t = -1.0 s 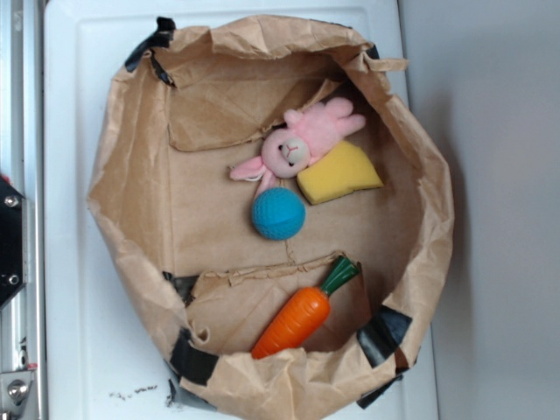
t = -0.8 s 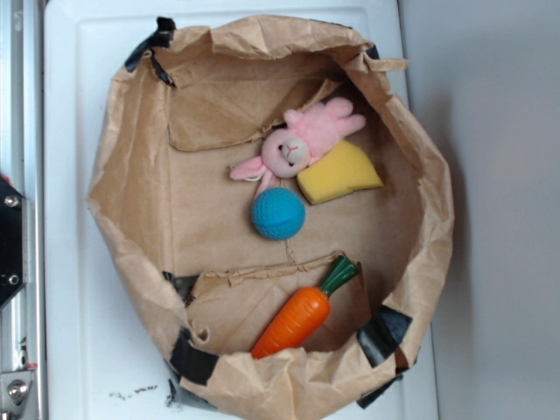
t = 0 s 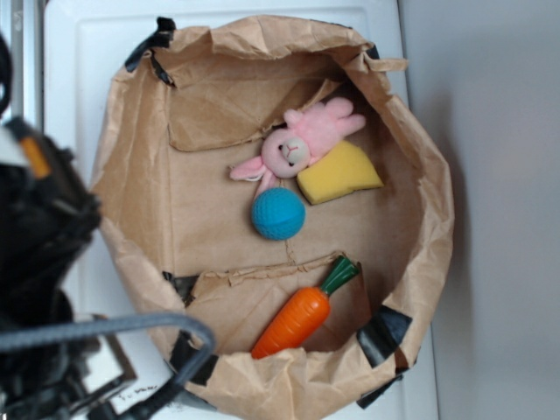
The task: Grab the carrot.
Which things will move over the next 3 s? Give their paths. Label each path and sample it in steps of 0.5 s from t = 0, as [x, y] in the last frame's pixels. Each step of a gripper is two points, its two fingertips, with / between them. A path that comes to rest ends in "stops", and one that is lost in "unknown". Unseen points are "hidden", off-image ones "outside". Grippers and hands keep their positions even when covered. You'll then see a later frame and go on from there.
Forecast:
orange toy carrot: [299, 315] [299, 315] [299, 315] hidden hidden hidden [260, 278]
robot's right gripper: [34, 245]/[102, 372] [81, 239]/[149, 353] [203, 212]/[276, 287] [233, 254]/[297, 313] [278, 289]/[346, 345] [235, 293]/[295, 349] [197, 296]/[241, 342]

